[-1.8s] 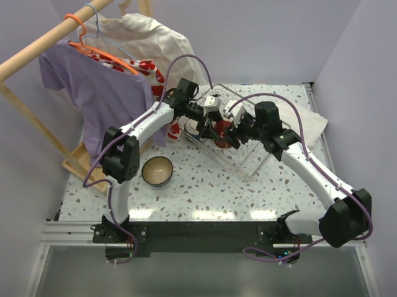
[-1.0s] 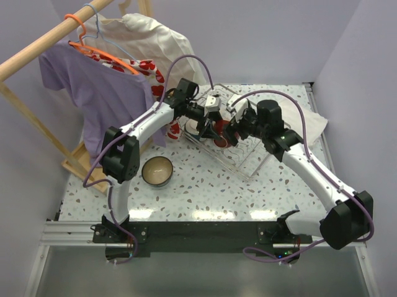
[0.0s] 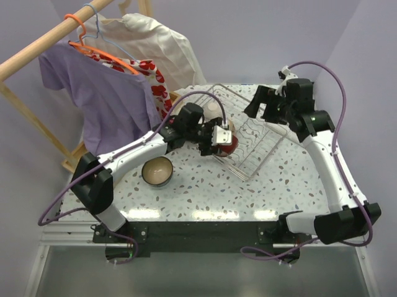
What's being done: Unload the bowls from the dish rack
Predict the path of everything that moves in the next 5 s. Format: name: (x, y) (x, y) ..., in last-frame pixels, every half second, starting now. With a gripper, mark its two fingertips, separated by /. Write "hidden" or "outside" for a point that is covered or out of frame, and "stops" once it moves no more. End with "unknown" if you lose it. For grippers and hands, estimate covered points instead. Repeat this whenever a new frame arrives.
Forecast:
red bowl with white inside: (226, 143) (228, 145) (229, 141) (228, 137) (228, 136) (220, 142) (197, 147) (170, 162) (158, 168) stops
robot's left gripper: (222, 133)/(221, 151) (224, 135)/(224, 153) (226, 131)/(226, 148) (227, 132)/(226, 148) (224, 130)/(226, 150) (197, 136)/(212, 159) (153, 145)/(173, 154) (118, 146)/(142, 146) (102, 150)/(127, 148) stops
robot's right gripper: (245, 111)/(265, 115) (236, 124)/(254, 129) (229, 132)/(245, 135) (234, 136)/(235, 136) (236, 134)/(237, 134) (232, 136)/(233, 136) (205, 139)/(207, 138) (177, 153)/(178, 152) (159, 159)/(160, 158) (160, 159)/(162, 157) (157, 161)/(163, 155)

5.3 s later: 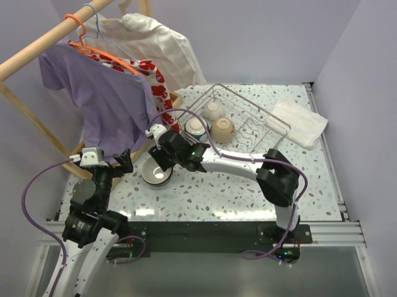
robot's left gripper: (103, 150)/(128, 148) (108, 149)/(133, 148) (111, 148)/(135, 148) (112, 148)/(136, 149) (113, 148)/(137, 149) (113, 147)/(138, 149) (114, 147)/(138, 149) (135, 139)/(157, 145) (185, 118)/(205, 131) (203, 114)/(219, 129) (198, 121)/(210, 137)
robot's right gripper: (159, 162)/(168, 153) (171, 142)/(188, 130) (215, 116)/(235, 111) (228, 115)/(245, 114) (223, 118)/(238, 118) (222, 120)/(237, 120) (224, 119)/(238, 119) (229, 114)/(245, 114) (246, 123)/(266, 126) (252, 141)/(272, 146) (253, 142)/(272, 146)

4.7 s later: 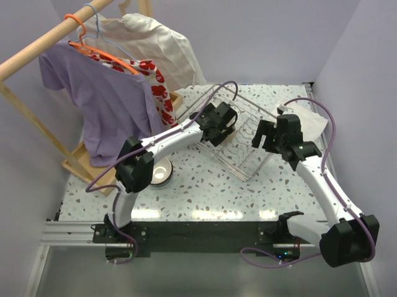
robot's left gripper: (199, 121)/(213, 137) (198, 119)/(210, 135) (199, 122)/(210, 139) (198, 122)/(209, 137) (201, 124)/(208, 135) (199, 125)/(208, 138) (199, 124)/(208, 137) (198, 123)/(208, 136) (200, 123)/(208, 134) (200, 123)/(208, 135) (201, 118)/(210, 129)
robot's right gripper: (253, 141)/(272, 145) (253, 143)/(272, 147) (252, 145)/(271, 149) (249, 144)/(268, 148) (249, 144)/(267, 148) (249, 144)/(267, 148) (247, 144)/(266, 148) (246, 145)/(264, 148) (246, 144)/(264, 148) (247, 143)/(265, 147) (248, 141)/(266, 145)

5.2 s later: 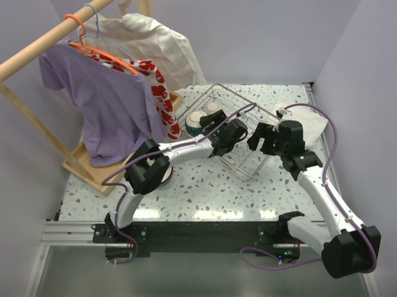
teal and white bowl: (197, 123) (203, 123) hidden hidden (210, 122) (217, 124) (219, 125) (219, 140) (212, 158) (201, 171) (195, 179)
robot's left gripper: (202, 117)/(210, 129) (207, 116)/(218, 128) (203, 109)/(217, 120) (203, 104)/(220, 114) (204, 111)/(221, 118) (211, 115)/(228, 120) (207, 111)/(223, 115) (180, 107)/(202, 114) (139, 133)/(164, 139) (120, 140)/(146, 140) (120, 139)/(147, 140)
robot's right gripper: (248, 141)/(266, 144) (249, 140)/(267, 144) (241, 138)/(257, 140) (228, 135)/(241, 137) (222, 127)/(230, 128) (217, 124)/(222, 124) (219, 124)/(219, 124) (225, 138)/(226, 138) (226, 160)/(227, 160) (207, 175)/(208, 174) (206, 178)/(207, 177)

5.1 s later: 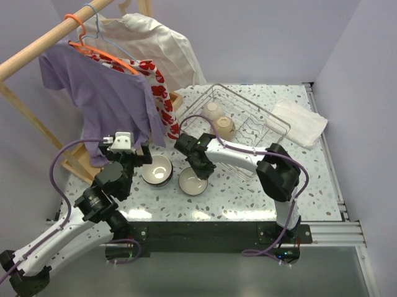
robot's left gripper: (121, 139)/(147, 140) (127, 139)/(153, 142) (132, 139)/(157, 143) (130, 141)/(155, 144) (126, 140)/(152, 143) (127, 140)/(152, 143) (129, 141)/(154, 144) stops
robot's right gripper: (205, 178)/(207, 176) (198, 171)/(213, 163) (210, 145)/(231, 137) (208, 126)/(228, 116) (208, 128)/(224, 116) (208, 131)/(223, 118) (212, 133)/(225, 119) (215, 133)/(226, 119) (216, 132)/(226, 119) (216, 127)/(226, 116) (215, 127)/(225, 116)

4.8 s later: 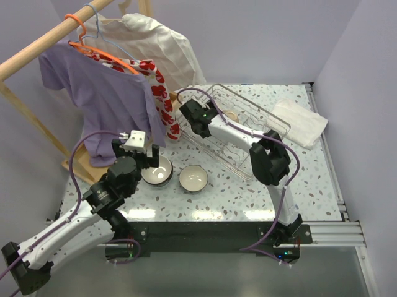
tan bowl: (226, 122) hidden (228, 119) (228, 124) (226, 127) (224, 127) (221, 128) (214, 133) (205, 141) (195, 150) (194, 154)
robot's left gripper: (131, 142)/(156, 146) (137, 142)/(162, 147) (167, 140)/(188, 151) (197, 134)/(214, 147) (212, 126)/(228, 140) (219, 129)/(230, 138) (224, 136)/(226, 137) (218, 142)/(220, 143) (209, 150)/(210, 151) (196, 166)/(198, 168) (202, 185)/(203, 186)
robot's right gripper: (216, 126)/(226, 115) (215, 124)/(227, 114) (219, 114)/(235, 108) (217, 118)/(235, 114) (215, 120)/(232, 117) (213, 120)/(231, 118) (213, 122)/(230, 120) (214, 119)/(235, 116) (228, 121)/(251, 119) (238, 135)/(262, 134) (239, 139)/(263, 138)

